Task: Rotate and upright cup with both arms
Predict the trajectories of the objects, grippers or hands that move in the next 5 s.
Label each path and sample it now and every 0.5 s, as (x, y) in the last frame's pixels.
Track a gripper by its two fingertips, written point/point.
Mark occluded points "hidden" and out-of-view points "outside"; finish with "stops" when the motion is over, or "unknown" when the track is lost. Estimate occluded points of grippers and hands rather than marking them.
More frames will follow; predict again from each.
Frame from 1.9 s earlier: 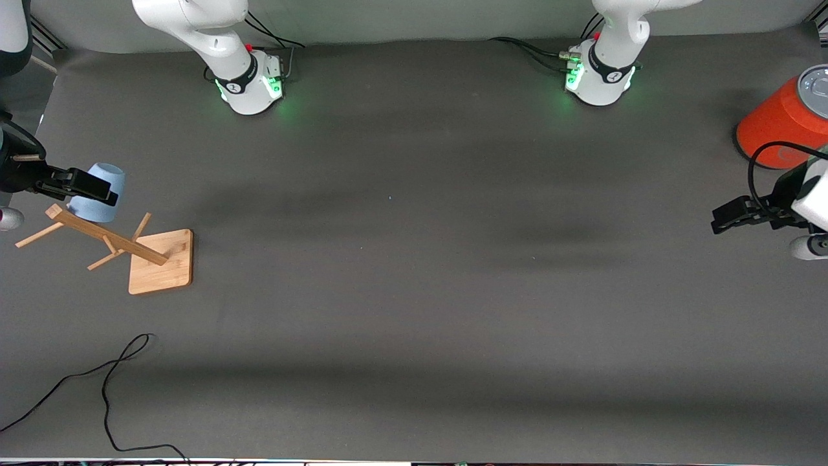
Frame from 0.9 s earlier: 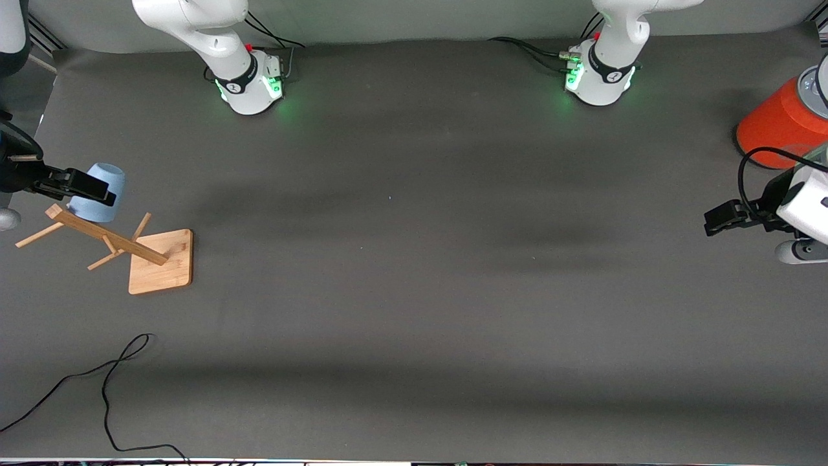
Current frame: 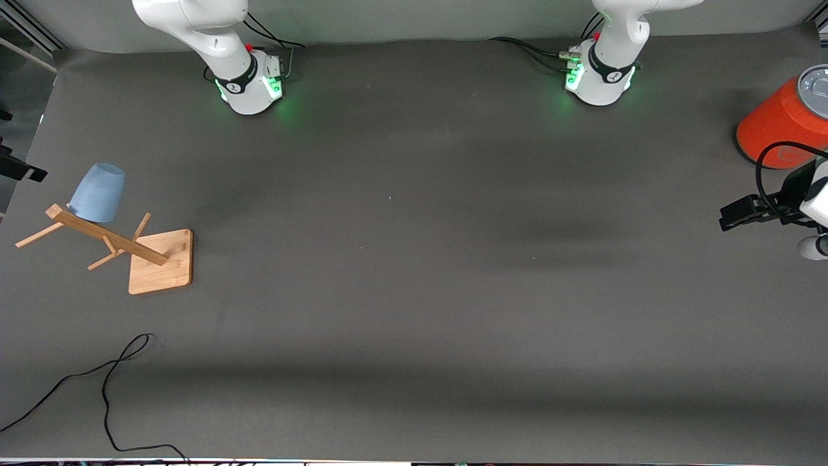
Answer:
light blue cup: (98, 193) (98, 193) (98, 192) (98, 189) (102, 171) (141, 139) (230, 137) (329, 159) (428, 181) (466, 197) (472, 209)
robot's left gripper: (725, 226)/(780, 220) (731, 226)/(786, 219) (728, 226)/(783, 220) (726, 227)/(780, 221) (725, 228)/(780, 221) (725, 228)/(780, 221) (728, 229)/(782, 222) (730, 240)/(782, 232) (723, 248)/(775, 241) (718, 246)/(768, 239) (715, 247)/(765, 241)
robot's right gripper: (11, 156)/(44, 177) (65, 177)/(92, 197) (89, 183)/(114, 201) (94, 187)/(114, 202) (98, 166)/(116, 183) (120, 129)/(137, 150) (241, 115)/(256, 142) (360, 144)/(371, 176) (445, 169)/(452, 198) (466, 191)/(470, 216) (468, 200)/(471, 224)

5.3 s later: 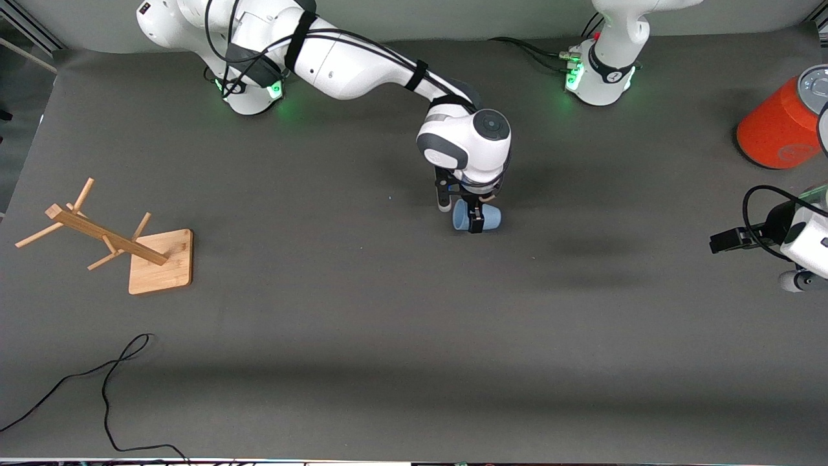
light blue cup: (476, 216) (479, 221) (479, 225) (479, 229) (479, 231) (479, 233) (479, 234) (480, 234) (480, 234) (483, 233) (506, 236)
robot's left gripper: (715, 248)/(765, 241) (712, 248)/(762, 242) (711, 248)/(762, 242) (699, 248)/(750, 243) (595, 229)/(648, 223) (486, 223)/(539, 215) (429, 239)/(475, 231) (442, 243)/(476, 240) (454, 238)/(480, 241) (473, 243)/(480, 246) (488, 239)/(489, 239)
robot's right gripper: (468, 201)/(472, 230) (468, 202)/(472, 231) (466, 188)/(470, 220) (376, 168)/(390, 209) (213, 183)/(247, 220) (92, 196)/(139, 218) (30, 206)/(83, 212) (32, 213)/(86, 215) (35, 214)/(89, 215) (47, 214)/(98, 214) (61, 212)/(109, 212)

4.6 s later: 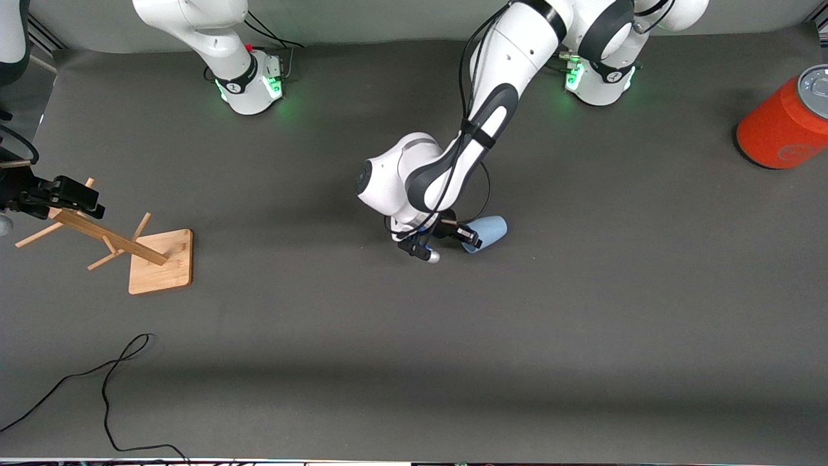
light blue cup: (484, 233) (511, 237) (536, 240) (526, 226) (513, 220) (488, 239) (464, 258) (453, 264) stops
robot's left gripper: (476, 243)/(480, 245) (491, 239)/(492, 240) (575, 246)/(578, 246) (610, 213)/(613, 213) (526, 227)/(528, 226) (480, 259)/(482, 258) (469, 259)/(471, 258) (466, 260)/(469, 258) (469, 269)/(498, 253) (593, 285)/(640, 268) (695, 242)/(751, 235)

